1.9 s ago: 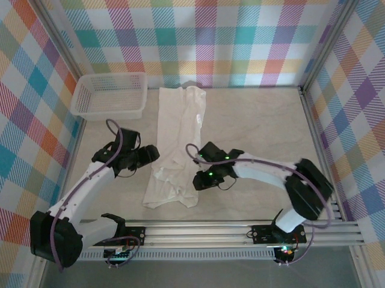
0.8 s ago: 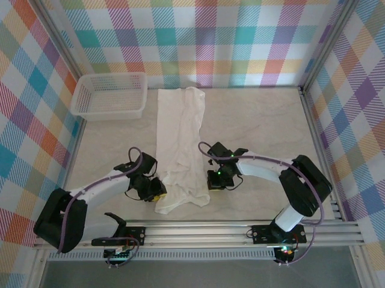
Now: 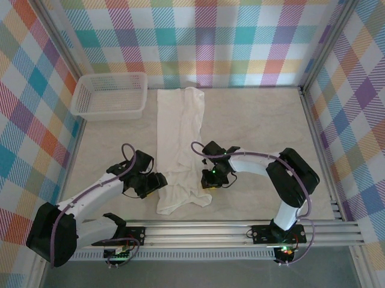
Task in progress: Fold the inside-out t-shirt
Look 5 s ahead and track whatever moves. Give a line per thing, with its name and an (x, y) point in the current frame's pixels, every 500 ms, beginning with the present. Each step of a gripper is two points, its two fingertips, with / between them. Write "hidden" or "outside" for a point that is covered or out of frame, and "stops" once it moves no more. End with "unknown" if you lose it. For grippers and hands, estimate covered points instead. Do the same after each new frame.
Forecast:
white t-shirt: (181, 149) (181, 149) (180, 149) (181, 149) (181, 150) (182, 149) (183, 147) (183, 134) (183, 125) stops
robot's left gripper: (153, 191)/(164, 185) (159, 192)/(166, 188) (153, 193)/(163, 188) (157, 193)/(159, 192) (159, 192)/(165, 189) (161, 196)/(162, 196) (160, 180)/(160, 180) (154, 128)/(154, 128) (154, 110)/(160, 106) (148, 132)/(157, 126) (165, 155)/(172, 150)
robot's right gripper: (205, 188)/(207, 187) (204, 185)/(204, 185) (204, 186)/(204, 186) (204, 186)/(204, 186) (204, 187)/(204, 187) (211, 191)/(211, 191) (212, 173)/(212, 173) (204, 119)/(204, 119) (198, 102)/(205, 103) (214, 124)/(222, 127) (203, 149)/(210, 152)

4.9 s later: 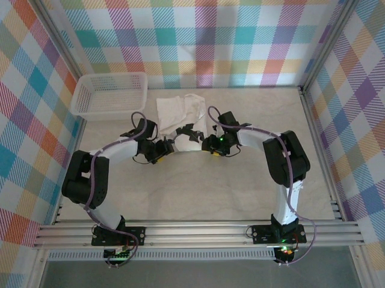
white t-shirt: (183, 124) (183, 124) (183, 128) (200, 148) (204, 153) (205, 154) (206, 151) (208, 146) stops
robot's left gripper: (163, 158)/(171, 152) (166, 153)/(170, 150) (162, 162)/(162, 162) (163, 185)/(163, 185) (169, 169)/(178, 164) (182, 158)/(187, 155) (187, 139)/(187, 139) (185, 124)/(188, 122) (170, 120)/(180, 113) (179, 121)/(190, 117) (186, 122)/(188, 121)
robot's right gripper: (203, 149)/(211, 152) (203, 145)/(207, 146) (210, 147)/(210, 147) (217, 172)/(217, 172) (223, 158)/(230, 160) (221, 145)/(221, 145) (227, 128)/(227, 128) (225, 117)/(228, 121) (231, 104)/(239, 110) (225, 111)/(234, 116) (228, 111)/(238, 116)

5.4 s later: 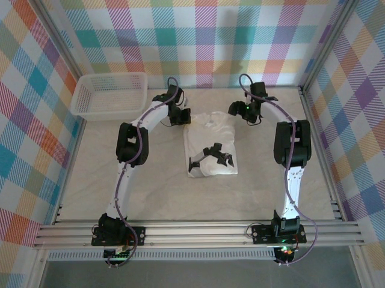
white t-shirt: (211, 145) (212, 146) (214, 149) (215, 152) (215, 142) (211, 123) (206, 147) (208, 141) (206, 144) (209, 143) (218, 141)
robot's left gripper: (189, 123)/(189, 123) (191, 124)/(191, 124) (193, 126)/(193, 126) (197, 128)/(198, 128) (195, 128)/(195, 128) (180, 85)/(180, 85) (183, 159)/(183, 159) (182, 134)/(182, 134) (170, 134)/(179, 130) (167, 148)/(177, 143) (201, 146)/(209, 143)
robot's right gripper: (231, 113)/(243, 118) (223, 118)/(235, 122) (231, 124)/(243, 129) (231, 124)/(236, 128) (229, 122)/(229, 122) (234, 75)/(234, 75) (228, 146)/(228, 146) (226, 122)/(226, 122) (223, 115)/(233, 120) (219, 146)/(228, 150) (244, 136)/(255, 148)

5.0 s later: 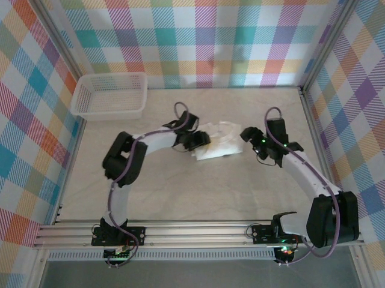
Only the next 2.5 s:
white t-shirt: (218, 141) (262, 129) (273, 122) (279, 109) (285, 95) (285, 95)
robot's left gripper: (200, 146)/(208, 143) (250, 136)/(262, 134) (188, 124)/(203, 123) (166, 155)/(181, 154) (149, 146)/(171, 147) (110, 151)/(133, 147)
robot's right gripper: (243, 135)/(254, 147) (275, 138)/(282, 155) (267, 130)/(272, 140) (268, 111)/(272, 120) (269, 95)/(277, 105) (272, 118)/(292, 126)

